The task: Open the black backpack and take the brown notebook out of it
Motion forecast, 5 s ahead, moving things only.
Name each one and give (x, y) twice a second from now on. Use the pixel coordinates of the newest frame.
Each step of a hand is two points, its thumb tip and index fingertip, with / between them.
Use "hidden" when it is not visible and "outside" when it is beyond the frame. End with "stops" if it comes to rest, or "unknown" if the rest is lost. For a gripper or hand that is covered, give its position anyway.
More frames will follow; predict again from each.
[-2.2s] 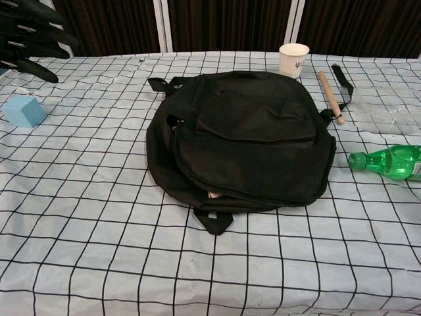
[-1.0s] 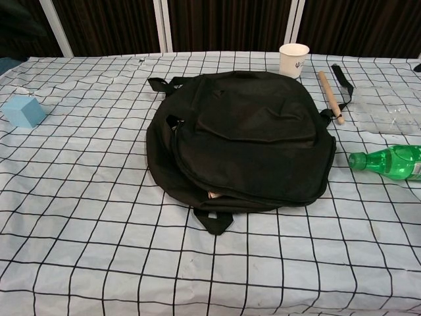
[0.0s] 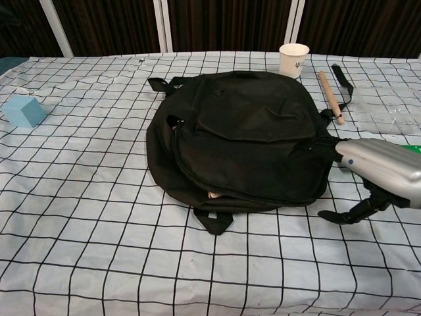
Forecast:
black backpack: (240, 142) (240, 142) (240, 142) (240, 142) (240, 142) (240, 141) (240, 140) (241, 138) (242, 133) (243, 130) (249, 129)
left robot hand: (0, 59)/(18, 23) (0, 65)/(18, 30) (0, 67)/(19, 34) (0, 67)/(16, 33) (0, 70)/(18, 36) (0, 74)/(20, 39) (0, 92)/(27, 48) (20, 130)/(63, 72) (72, 161)/(127, 97) (131, 169)/(180, 115) (160, 179)/(205, 132)
right robot hand: (319, 214)/(289, 156) (306, 203)/(286, 157) (293, 215)/(273, 170) (283, 211)/(266, 171) (287, 193)/(269, 160) (290, 172)/(274, 146) (294, 138)/(282, 118) (309, 101)/(299, 83) (320, 84)/(314, 66) (322, 81)/(320, 63) (332, 84)/(329, 66)

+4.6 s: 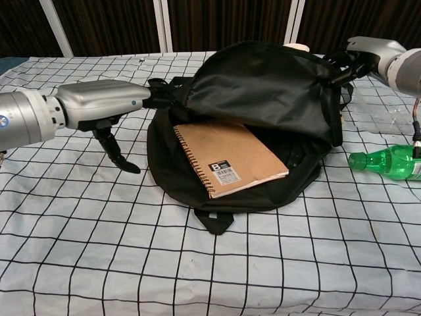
black backpack: (243, 130) (250, 129) stops
brown spiral notebook: (227, 154) (233, 153) (233, 153) (233, 153) (233, 153) (234, 153) (235, 151) (235, 146) (235, 140) (232, 133) (222, 109)
left robot hand: (139, 171)/(187, 118) (165, 180)/(209, 135) (174, 184)/(221, 145) (182, 186)/(230, 153) (188, 182)/(233, 154) (196, 179)/(233, 154) (201, 175)/(228, 156) (203, 165)/(220, 154) (203, 156)/(213, 147) (201, 141)/(207, 131) (193, 88)/(193, 65)
right robot hand: (322, 81)/(320, 63) (334, 85)/(331, 67) (332, 88)/(329, 70) (331, 91)/(327, 72) (333, 90)/(329, 72) (334, 92)/(330, 73) (335, 91)/(331, 73) (335, 90)/(331, 71) (337, 87)/(333, 69) (340, 87)/(335, 68) (342, 91)/(336, 71)

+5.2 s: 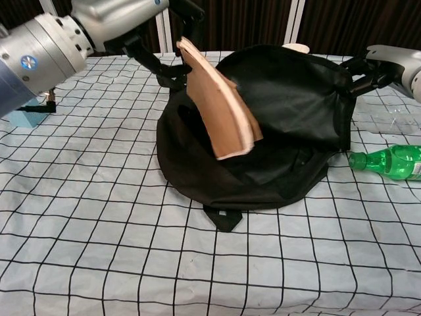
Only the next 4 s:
black backpack: (253, 129) (250, 136) (250, 142) (265, 153) stops
brown spiral notebook: (218, 100) (171, 36) (107, 2) (120, 9) (180, 18) (227, 53) (189, 126) (176, 147) (175, 148)
green plastic bottle: (395, 162) (395, 162) (396, 163) (407, 173) (408, 177) stops
left robot hand: (190, 68)/(188, 41) (161, 3)/(164, 0) outside outside outside (199, 20)/(208, 5) (130, 82)/(147, 40) (48, 94)/(73, 43) outside
right robot hand: (342, 92)/(336, 72) (339, 114)/(330, 94) (348, 172)/(332, 155) (386, 184)/(382, 155) (405, 151)/(401, 120) (420, 130)/(412, 89) (418, 140)/(409, 97) (420, 123)/(416, 77) outside

